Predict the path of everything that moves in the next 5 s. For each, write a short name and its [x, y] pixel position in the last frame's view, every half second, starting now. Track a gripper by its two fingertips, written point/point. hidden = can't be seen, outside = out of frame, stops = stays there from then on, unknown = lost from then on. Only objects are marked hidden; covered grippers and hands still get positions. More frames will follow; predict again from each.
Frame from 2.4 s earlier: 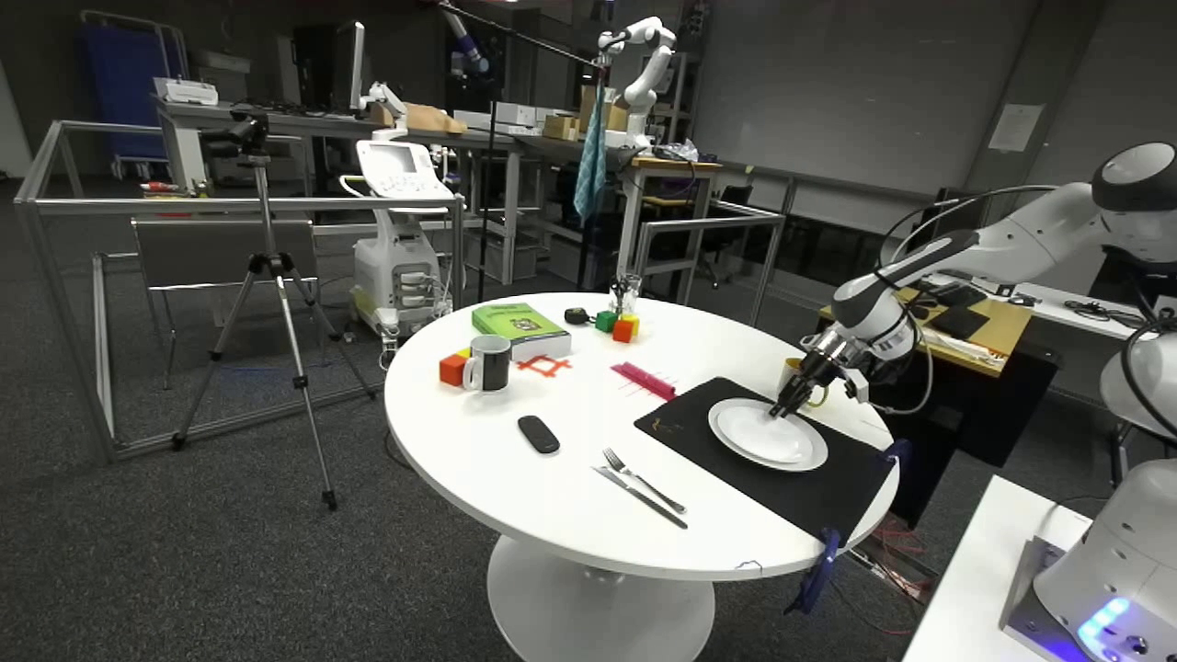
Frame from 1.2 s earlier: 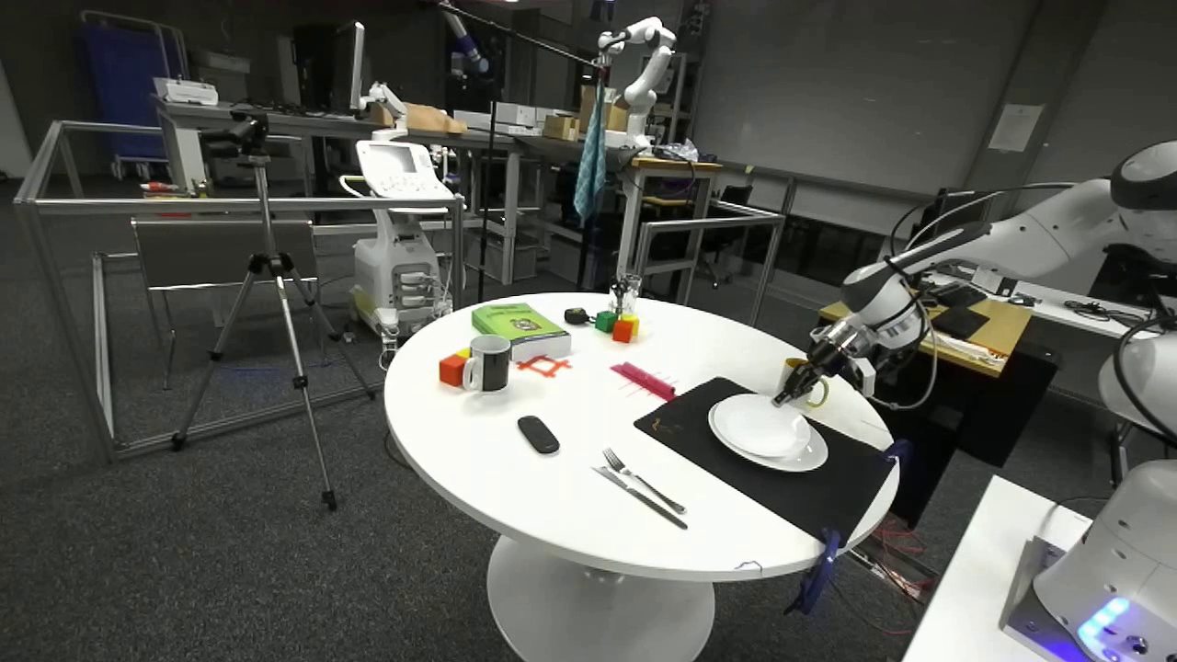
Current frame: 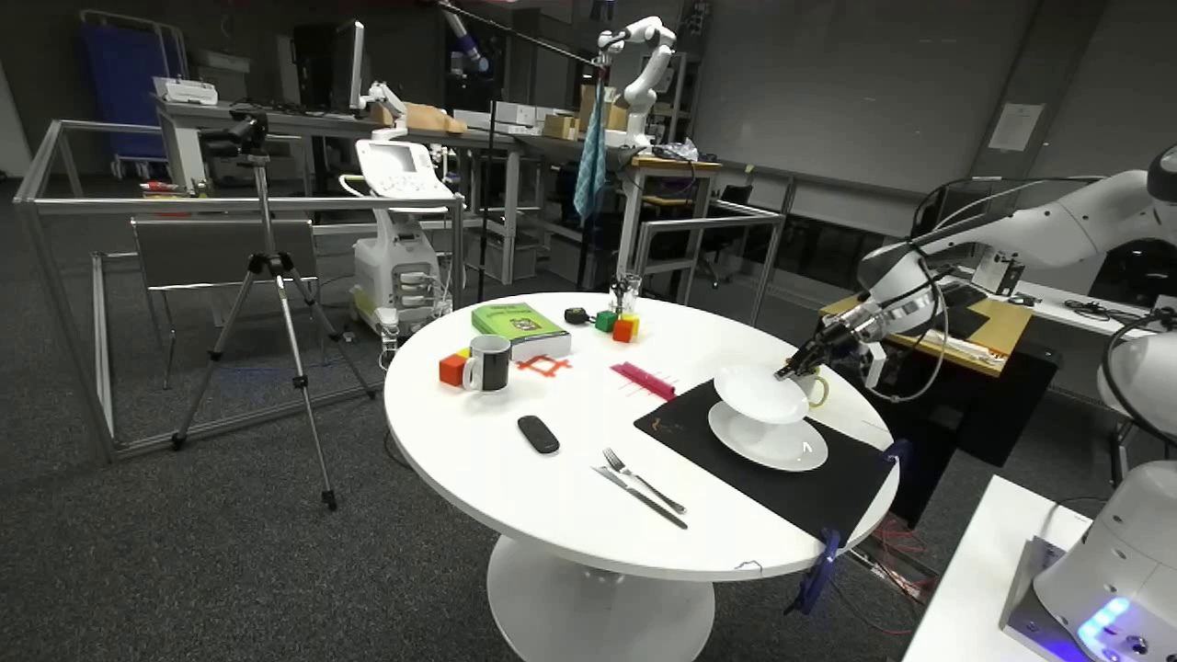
shallow white bowl: [760, 395] [763, 368] [767, 340] [796, 335] [795, 336] [797, 340] [798, 338] [791, 328] [786, 322] [779, 324] [774, 328]
gripper: [778, 382]/[778, 381] [775, 361]/[775, 360] [797, 340]/[797, 339] [832, 337]/[831, 335] [829, 340]/[829, 339] [832, 346]/[831, 345] [834, 341]/[833, 340] [827, 335]/[827, 333] [819, 330]/[819, 329] [812, 334]/[812, 333] [807, 336]/[806, 335]

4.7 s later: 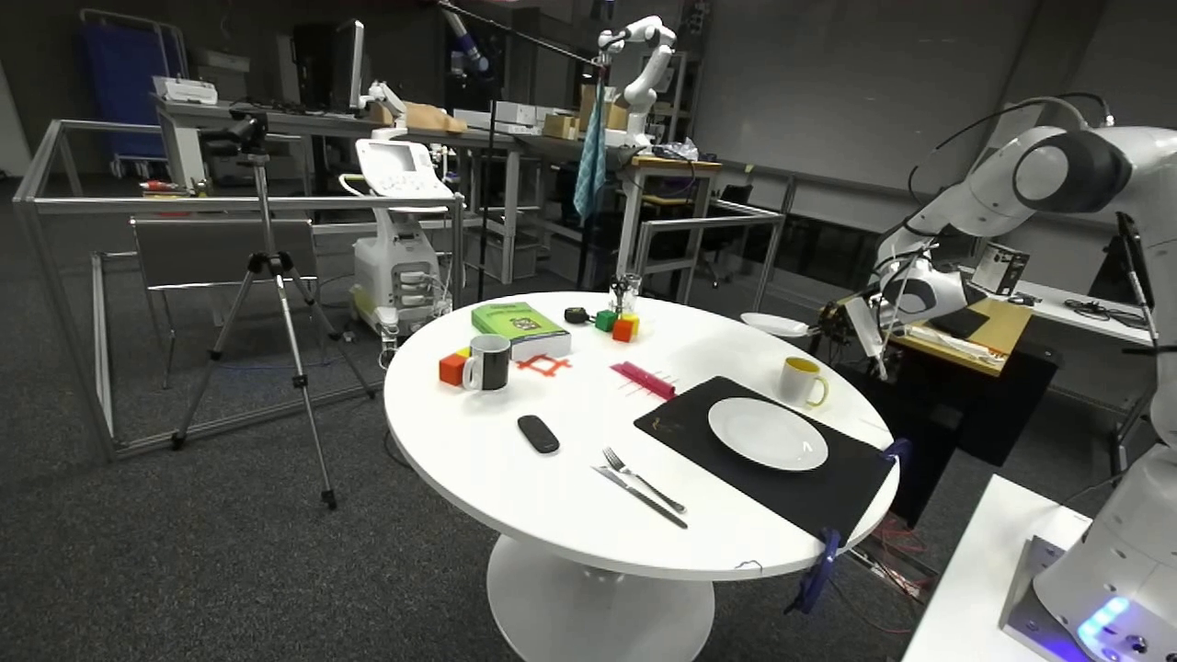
shallow white bowl: [776, 326] [773, 329] [768, 334] [760, 343] [755, 354] stops
gripper: [809, 335]/[809, 334] [806, 337]/[806, 336] [802, 343]/[802, 342] [791, 349]/[791, 348] [788, 356]/[787, 355] [789, 357]/[788, 356] [788, 360]/[788, 359] [786, 360]/[786, 359] [791, 366]/[782, 353] [801, 369]/[784, 344] [814, 355]/[796, 330]

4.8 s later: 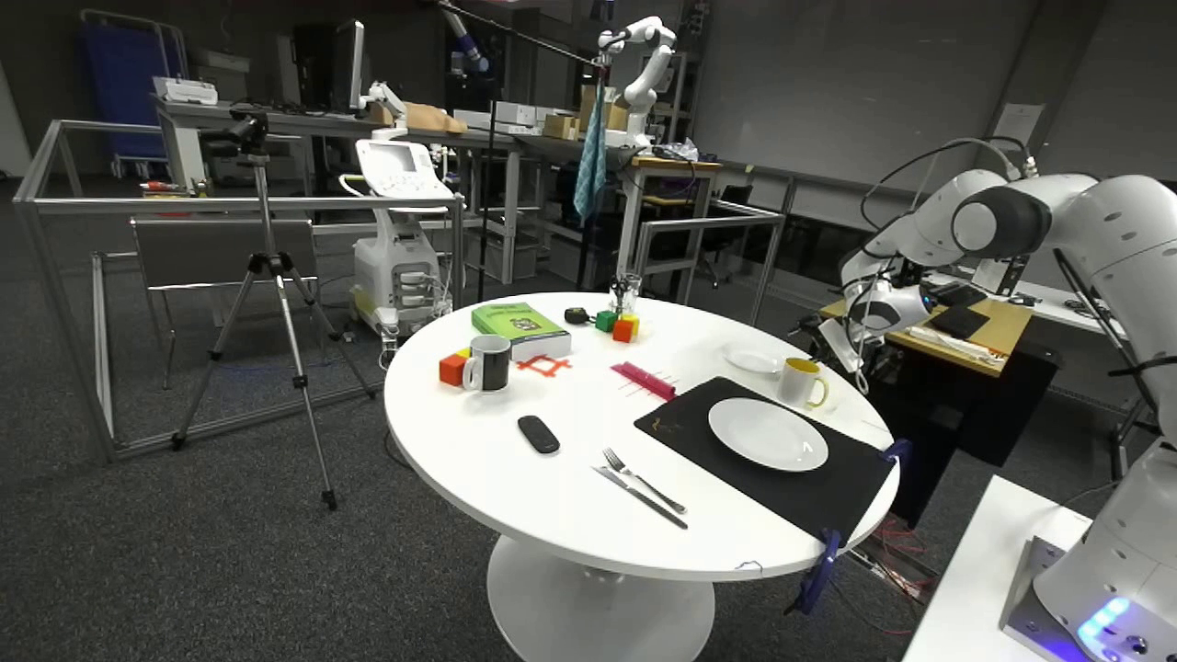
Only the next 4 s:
gripper: [808, 362]/[790, 337] [820, 347]/[803, 322] [821, 332]/[804, 306] [806, 318]/[789, 293] [783, 322]/[767, 297] [775, 339]/[758, 316] [783, 366]/[766, 350] [791, 382]/[771, 371] [792, 379]/[769, 375]

